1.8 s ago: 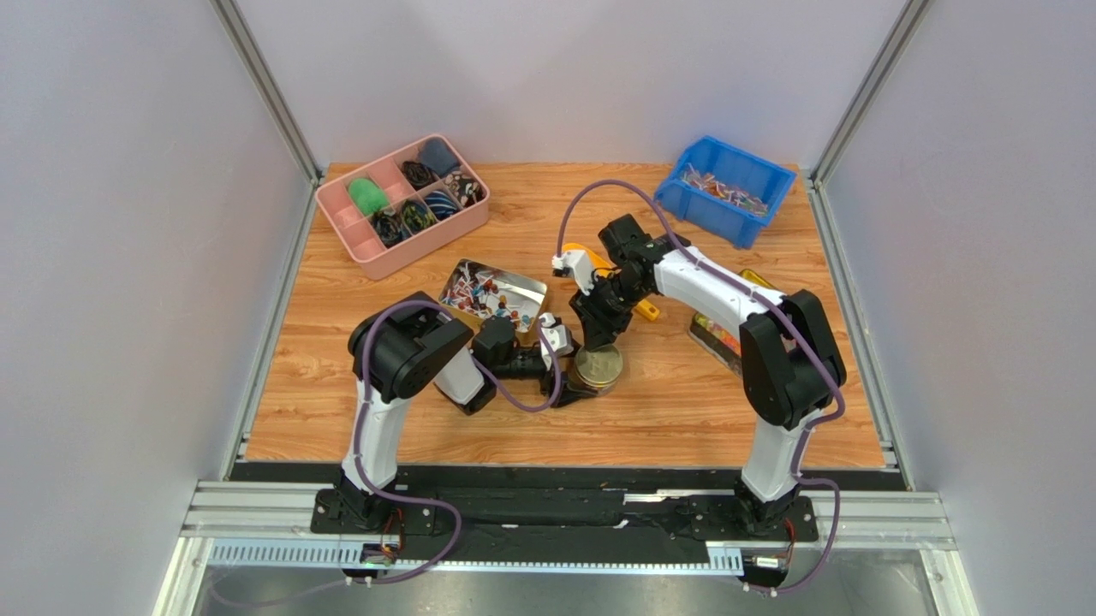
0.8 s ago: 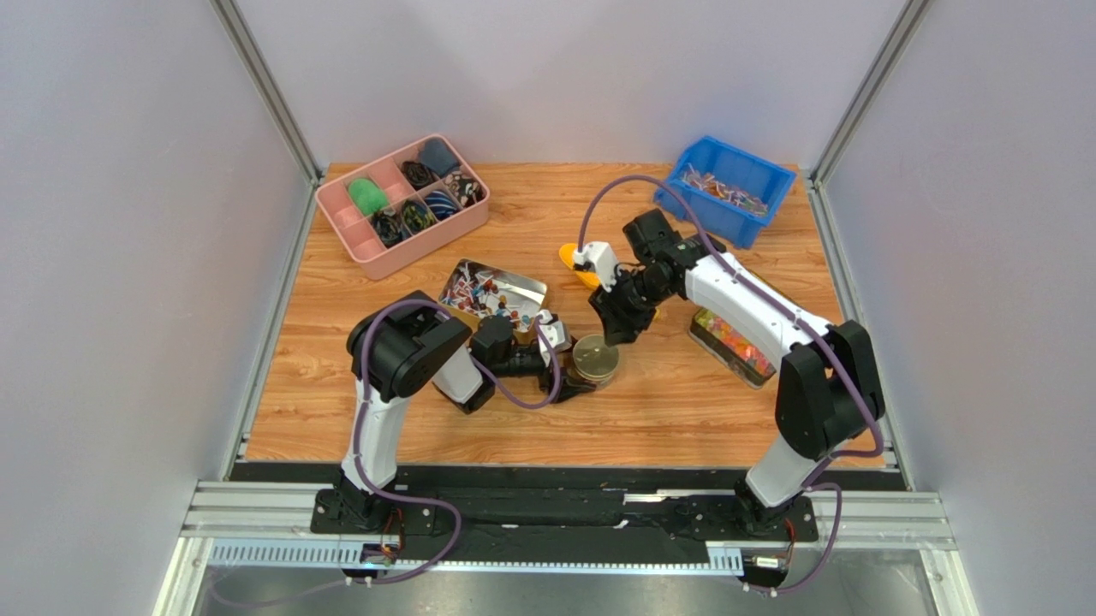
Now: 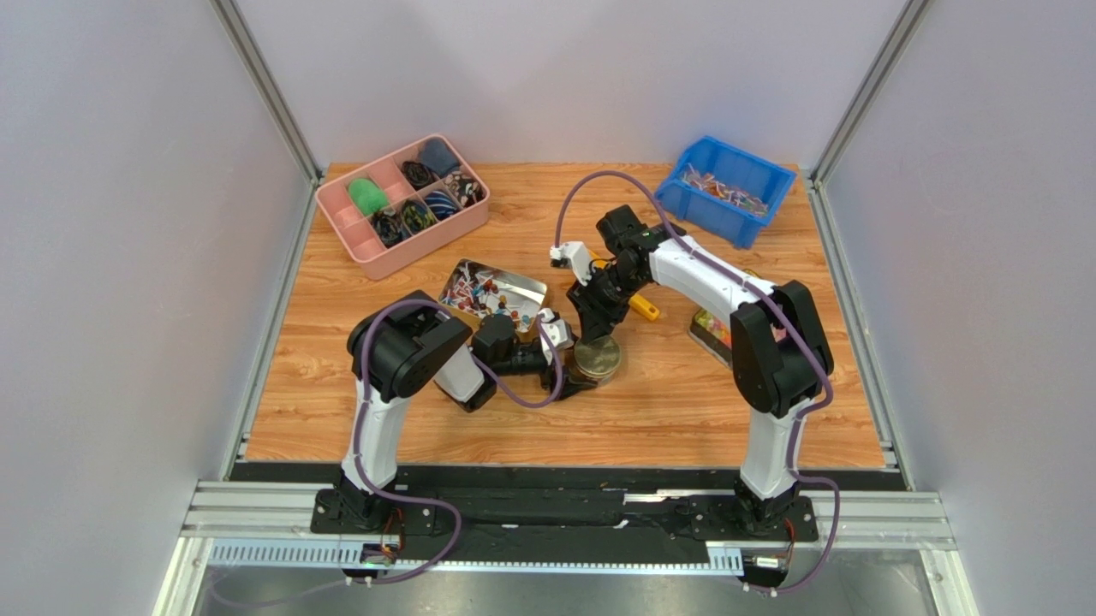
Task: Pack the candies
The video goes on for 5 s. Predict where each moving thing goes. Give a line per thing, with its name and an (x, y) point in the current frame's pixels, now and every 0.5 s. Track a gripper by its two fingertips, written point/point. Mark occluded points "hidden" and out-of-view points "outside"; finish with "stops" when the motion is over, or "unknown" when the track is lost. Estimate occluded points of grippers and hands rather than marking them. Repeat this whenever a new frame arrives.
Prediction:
robot's left gripper: (589, 346)/(596, 381) (591, 346)/(599, 382) (592, 347)/(599, 383) (589, 342)/(598, 377) (589, 342)/(598, 377) (588, 342)/(597, 377) (590, 343)/(598, 379) (589, 342)/(598, 378) (595, 355)/(598, 391) (600, 373)/(596, 406) (600, 374)/(596, 407)
robot's right gripper: (584, 341)/(590, 332) (591, 341)/(596, 333) (606, 348)/(613, 336) (598, 330)/(611, 311) (583, 332)/(589, 323) (583, 332)/(586, 326) (597, 332)/(600, 328) (611, 345)/(620, 331) (618, 355)/(623, 321) (613, 389)/(609, 352) (605, 396)/(598, 356)

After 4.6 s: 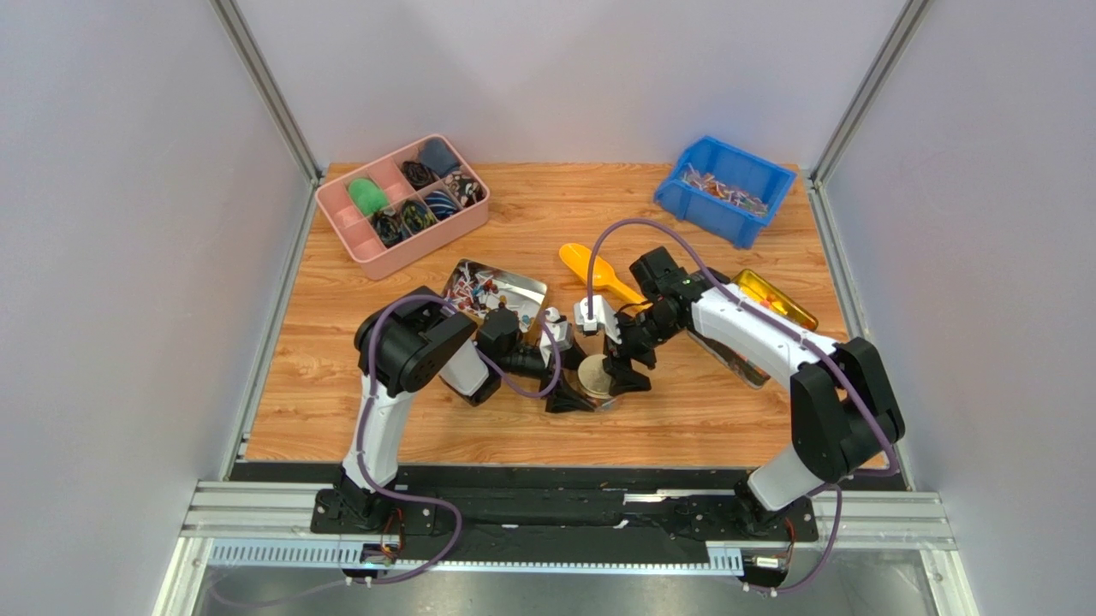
robot's left gripper: (600, 373)/(596, 407) (600, 374)/(596, 407) (600, 373)/(596, 406) (594, 357)/(597, 391) (588, 347)/(595, 382) (588, 348)/(595, 383) (596, 368)/(595, 402) (599, 386)/(590, 416) (600, 386)/(590, 416) (599, 384)/(591, 415) (593, 365)/(593, 399)
robot's right gripper: (610, 393)/(605, 357) (604, 396)/(597, 354) (602, 394)/(598, 357) (598, 380)/(601, 343) (586, 371)/(601, 335) (587, 372)/(604, 335) (604, 383)/(607, 342) (606, 395)/(598, 351) (600, 404)/(593, 362) (599, 403)/(593, 366) (590, 387)/(591, 350)

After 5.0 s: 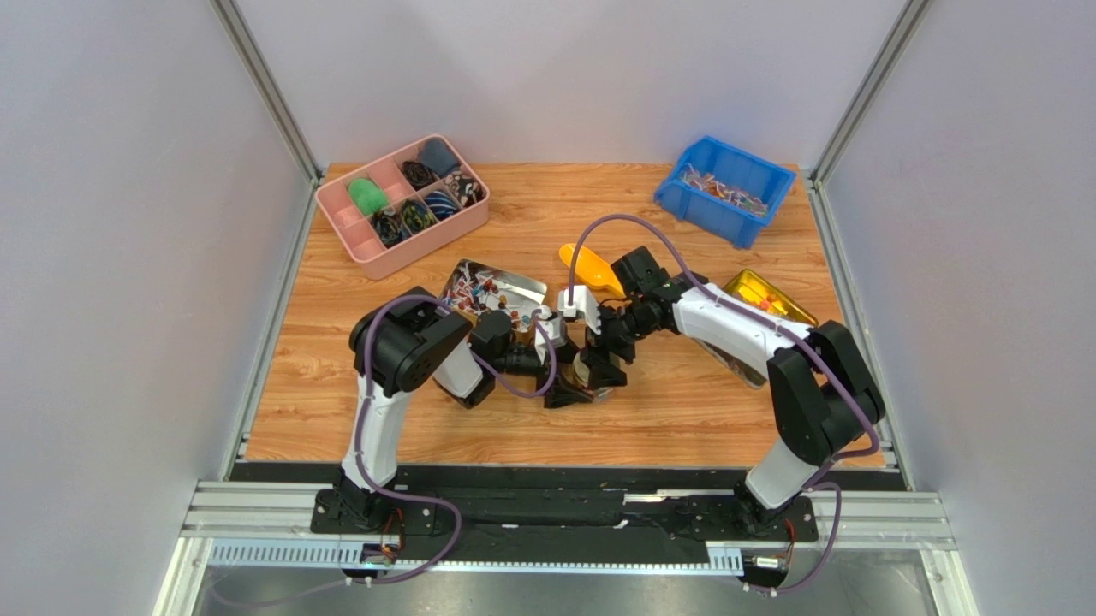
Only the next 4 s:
robot's left gripper: (593, 363)/(594, 397) (589, 351)/(594, 386) (589, 352)/(593, 387) (593, 363)/(593, 397) (593, 364)/(593, 397) (589, 354)/(592, 389) (584, 346)/(590, 385) (573, 342)/(579, 386) (553, 315)/(558, 364)
robot's right gripper: (589, 385)/(590, 349) (581, 375)/(588, 337) (600, 378)/(602, 338) (603, 384)/(600, 344) (603, 384)/(600, 348) (598, 381)/(602, 346) (597, 381)/(605, 340) (609, 353)/(620, 312) (626, 334)/(644, 289)

